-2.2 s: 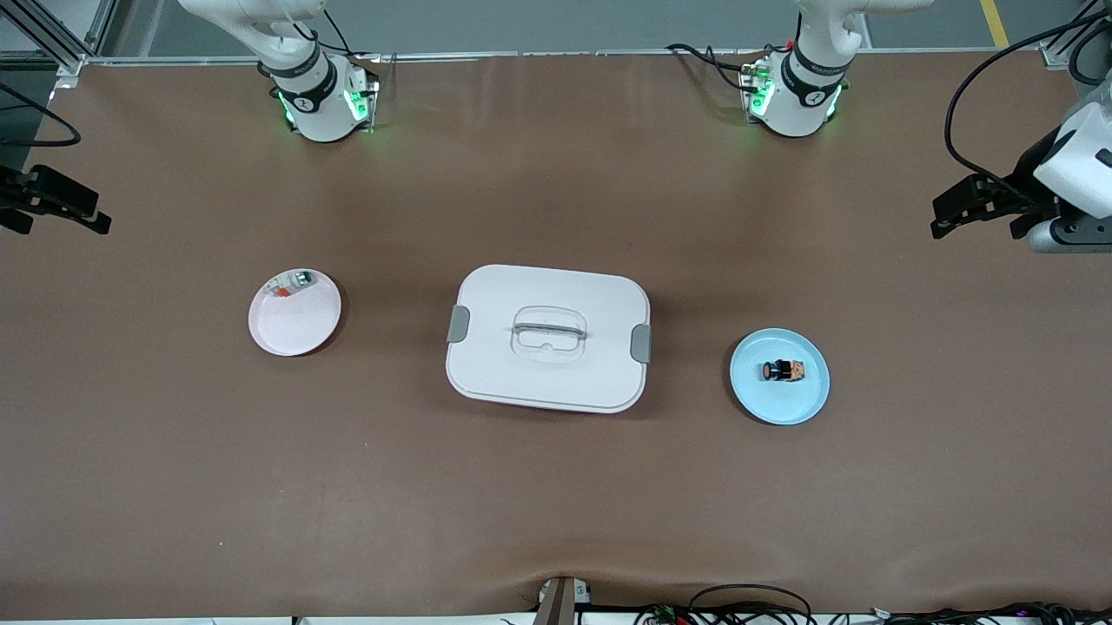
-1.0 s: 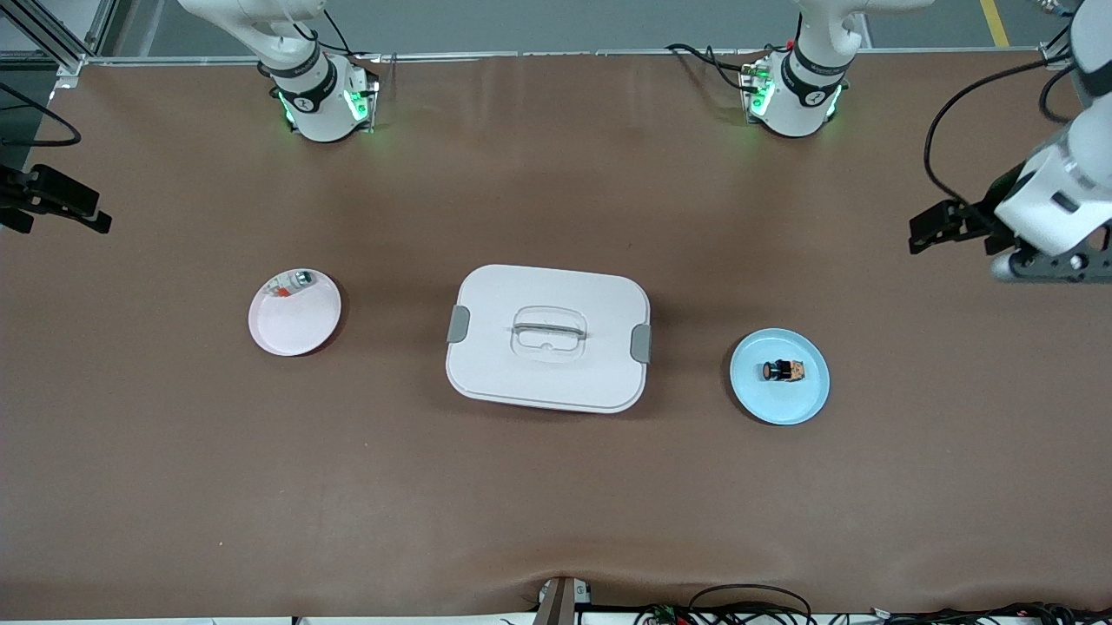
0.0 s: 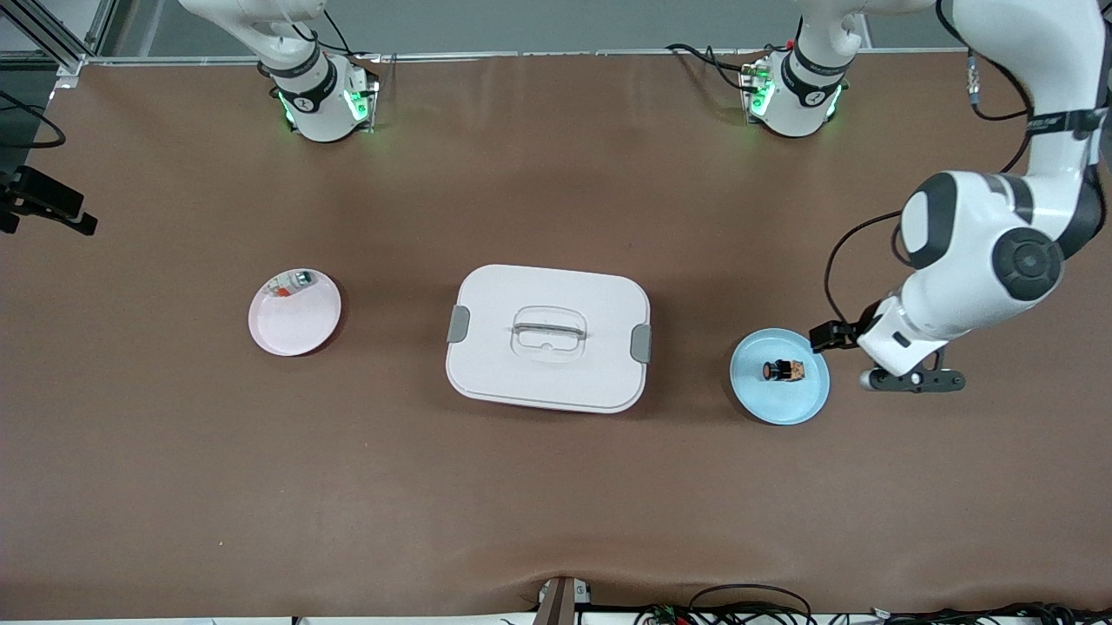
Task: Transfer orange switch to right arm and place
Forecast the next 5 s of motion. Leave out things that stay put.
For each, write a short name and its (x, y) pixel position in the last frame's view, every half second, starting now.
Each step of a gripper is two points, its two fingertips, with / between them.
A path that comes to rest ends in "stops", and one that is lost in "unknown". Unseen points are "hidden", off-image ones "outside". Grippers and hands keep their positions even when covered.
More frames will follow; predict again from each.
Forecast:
orange and black switch: (784, 370) (784, 370) (784, 370) (784, 370) (784, 370) (784, 370) (784, 370) (792, 349) (801, 308) (742, 260) (683, 213)
robot's left gripper: (817, 348)/(871, 349) (781, 371)/(831, 372) (775, 372)/(822, 373) (770, 367)/(816, 368) (765, 369)/(810, 369) (762, 370)/(806, 371) (765, 372)/(799, 372) (773, 365)/(808, 365) (787, 311)/(826, 310) (750, 255)/(785, 239) (665, 236)/(692, 203)
robot's right gripper: (19, 227)/(92, 228) (18, 226)/(91, 228) (13, 225)/(86, 228) (9, 225)/(84, 228) (9, 225)/(84, 228) (9, 225)/(85, 228) (10, 225)/(85, 228) (11, 225)/(86, 228) (18, 231)/(91, 235) (21, 240)/(93, 244) (43, 253)/(109, 258)

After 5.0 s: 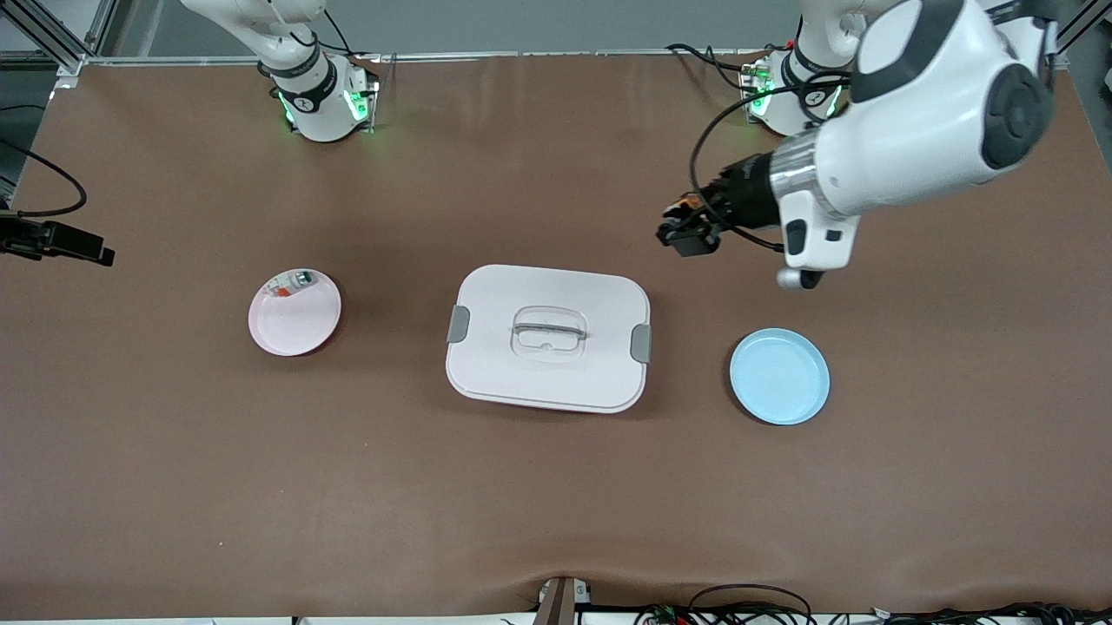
orange and black switch: (679, 210) (584, 221) (543, 233) (531, 235) (527, 233) (517, 225) (500, 207) stops
robot's left gripper: (659, 237)/(685, 203) (562, 260)/(574, 218) (525, 274)/(533, 231) (520, 274)/(528, 232) (518, 272)/(526, 230) (507, 262)/(516, 221) (488, 243)/(500, 203) (486, 235)/(498, 194) stops
robot's right gripper: (44, 253)/(109, 258) (106, 249)/(156, 251) (173, 230)/(207, 225) (271, 215)/(307, 202) (318, 204)/(347, 191) (391, 193)/(426, 170) (417, 204)/(455, 180) (474, 210)/(513, 191) (474, 215)/(513, 198) (501, 218)/(523, 208) (508, 216)/(524, 208)

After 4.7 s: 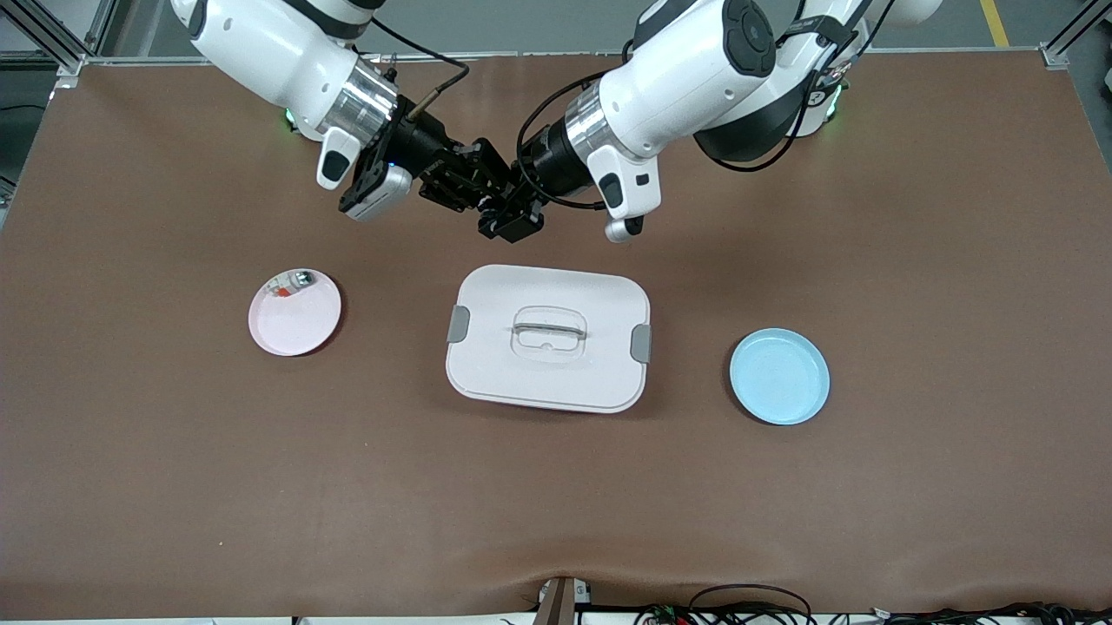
orange and black switch: (493, 205) (493, 208) (497, 225) (476, 236) (437, 245) (382, 265) (345, 267) (321, 272) (315, 291) (303, 302) (299, 311)
robot's left gripper: (484, 230)/(496, 190) (484, 232)/(498, 189) (492, 237)/(506, 182) (558, 249)/(571, 193) (653, 238)/(678, 194) (748, 243)/(785, 208) (855, 246)/(899, 225) (902, 240)/(956, 224) (905, 252)/(970, 239) (903, 255)/(970, 243) (900, 258)/(966, 247)
robot's right gripper: (508, 215)/(523, 208) (509, 217)/(524, 211) (510, 226)/(526, 220) (474, 241)/(491, 227) (423, 251)/(437, 237) (370, 272)/(381, 256) (335, 276)/(344, 260) (312, 282)/(320, 266) (308, 302)/(315, 287) (285, 311)/(292, 296) (291, 324)/(297, 309)

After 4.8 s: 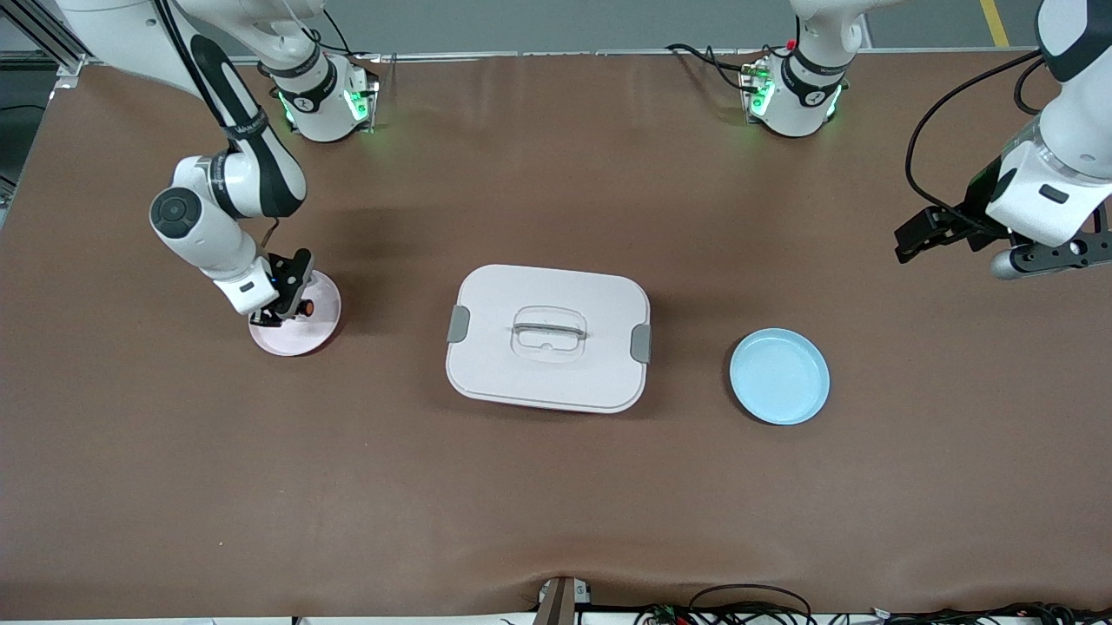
robot's left gripper: (902, 257)/(968, 246) (894, 257)/(961, 247) (892, 255)/(959, 246) (897, 254)/(965, 245) (919, 252)/(990, 248) (912, 248)/(983, 245) (917, 249)/(988, 245) (927, 248)/(998, 244) (935, 230)/(1008, 227) stops
robot's right gripper: (289, 318)/(295, 303) (293, 334)/(299, 319) (294, 337)/(299, 322) (282, 349)/(294, 316) (278, 352)/(292, 311) (253, 349)/(266, 304) (201, 341)/(219, 291) (139, 331)/(173, 285) (107, 318)/(156, 281) (77, 294)/(141, 279) (30, 281)/(102, 273)

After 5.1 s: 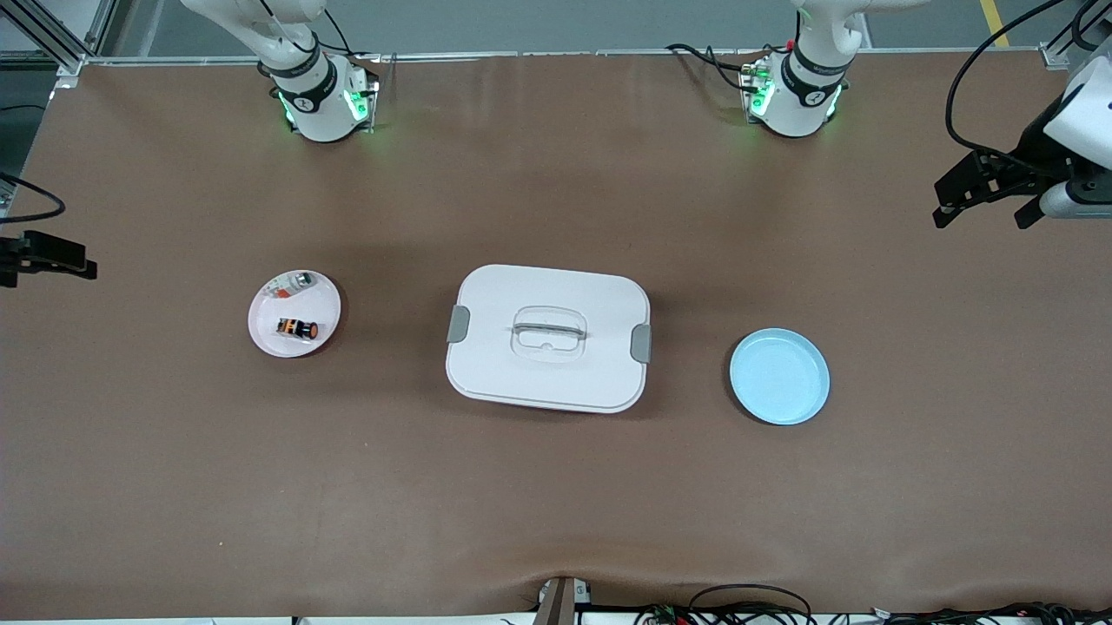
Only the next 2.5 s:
robot's right gripper: (19, 279)/(93, 272) outside/(65, 256) outside/(74, 251) (9, 232)/(88, 232) (47, 217)/(123, 215) (59, 210)/(132, 207)

